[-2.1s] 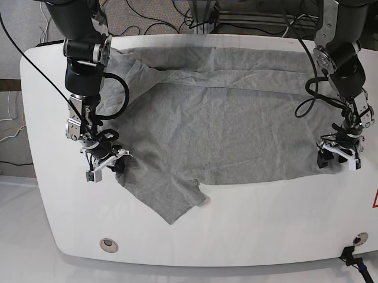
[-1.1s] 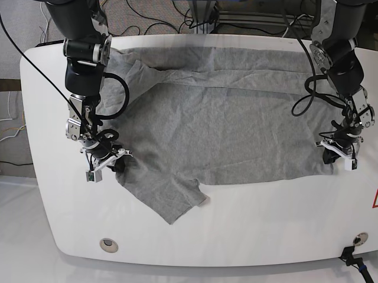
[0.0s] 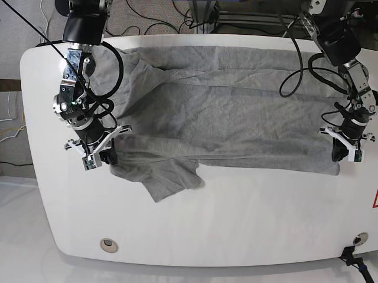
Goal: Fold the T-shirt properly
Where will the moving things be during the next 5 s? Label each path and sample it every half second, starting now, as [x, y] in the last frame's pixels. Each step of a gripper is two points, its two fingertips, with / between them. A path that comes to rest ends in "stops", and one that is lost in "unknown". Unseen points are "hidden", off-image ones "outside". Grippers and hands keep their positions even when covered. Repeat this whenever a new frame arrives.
grey T-shirt: [210, 113] [209, 98] [202, 88] [199, 79] [196, 72] [194, 72] [195, 72] [195, 75] [193, 84] [190, 91] [188, 91]
robot's left gripper: [337, 162]/[337, 162] [338, 143]/[337, 143] [334, 121]/[334, 121] [348, 104]/[347, 104] [357, 98]/[339, 93] [354, 111]/[332, 105] [317, 105]/[317, 105] [314, 98]/[313, 98] [317, 112]/[317, 112] [329, 126]/[329, 126] [328, 128]/[328, 128]
robot's right gripper: [111, 164]/[110, 165] [97, 133]/[96, 133] [89, 101]/[88, 101] [84, 86]/[83, 86] [90, 79]/[82, 81] [96, 91]/[81, 95] [108, 81]/[107, 81] [109, 86]/[109, 86] [103, 104]/[103, 104] [99, 107]/[99, 107] [115, 133]/[101, 137]

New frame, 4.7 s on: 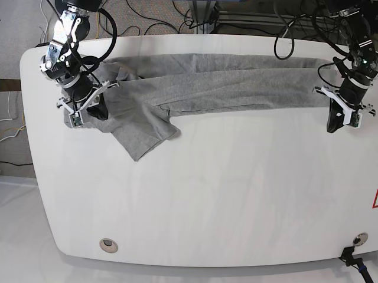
robot's left gripper: [329, 133]/[329, 133] [327, 125]/[327, 125] [327, 124]/[327, 124] [327, 124]/[327, 124] [327, 124]/[327, 124] [327, 121]/[327, 121] [326, 119]/[326, 119] [327, 120]/[327, 120] [327, 120]/[317, 117] [298, 105]/[298, 105] [297, 98]/[297, 98]
robot's right gripper: [101, 121]/[101, 121] [126, 143]/[105, 148] [136, 145]/[117, 148] [150, 138]/[136, 142] [139, 133]/[138, 134] [139, 106]/[138, 106] [144, 81]/[143, 82] [149, 88]/[129, 99] [125, 105]/[103, 110] [114, 96]/[113, 96] [116, 97]/[116, 97]

